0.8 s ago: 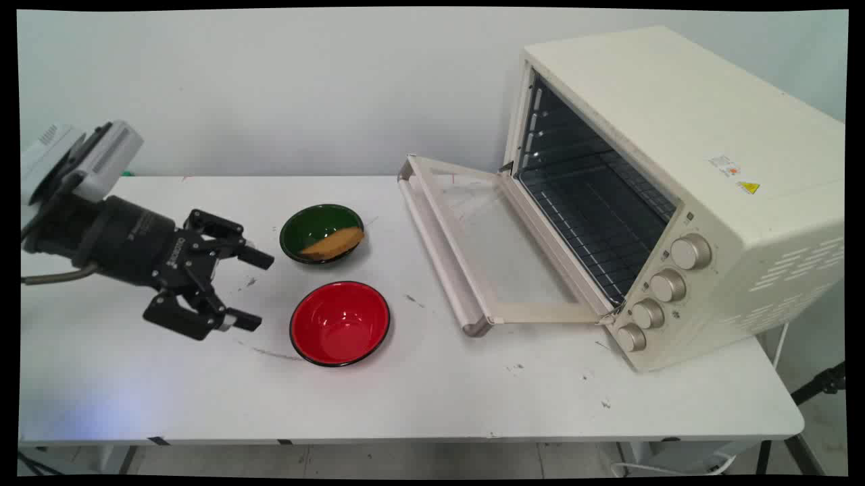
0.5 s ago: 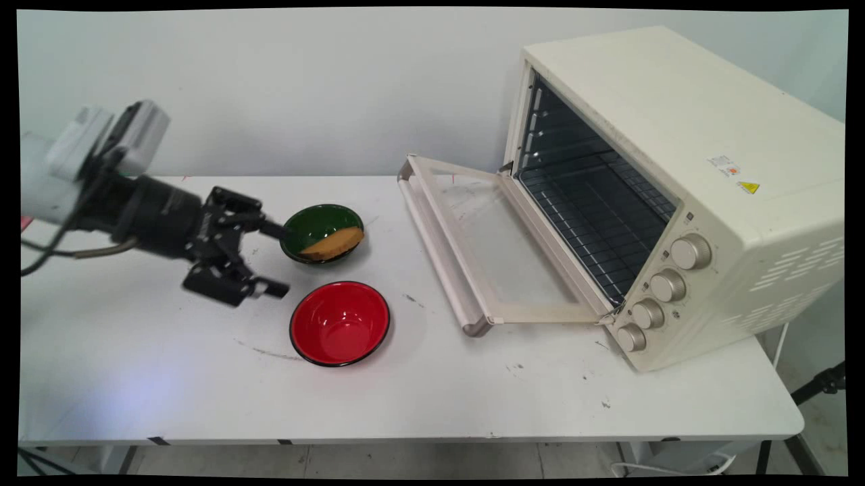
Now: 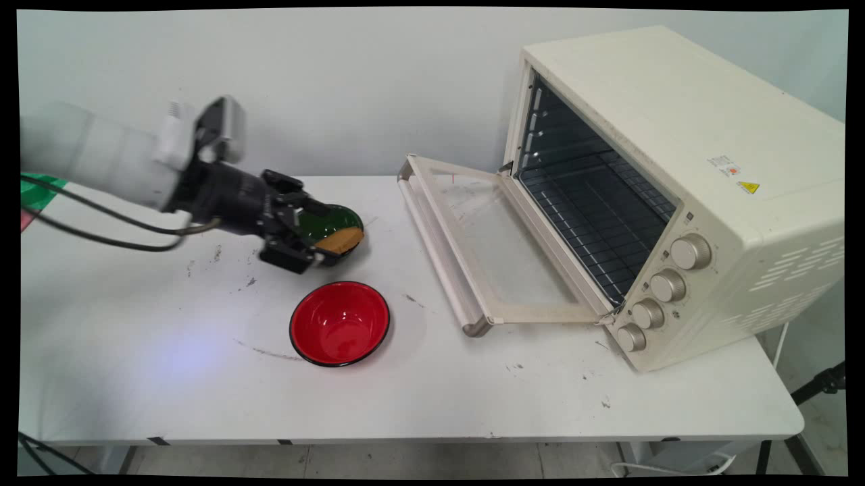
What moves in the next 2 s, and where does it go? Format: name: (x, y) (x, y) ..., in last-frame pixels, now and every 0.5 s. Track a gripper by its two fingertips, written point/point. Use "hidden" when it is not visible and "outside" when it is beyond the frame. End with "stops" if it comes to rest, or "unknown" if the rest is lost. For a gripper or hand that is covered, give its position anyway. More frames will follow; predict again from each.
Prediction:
black robot gripper: (330, 212)/(338, 258) (365, 223)/(378, 268) (392, 221)/(405, 263) (419, 218)/(431, 257) (438, 216)/(450, 252)

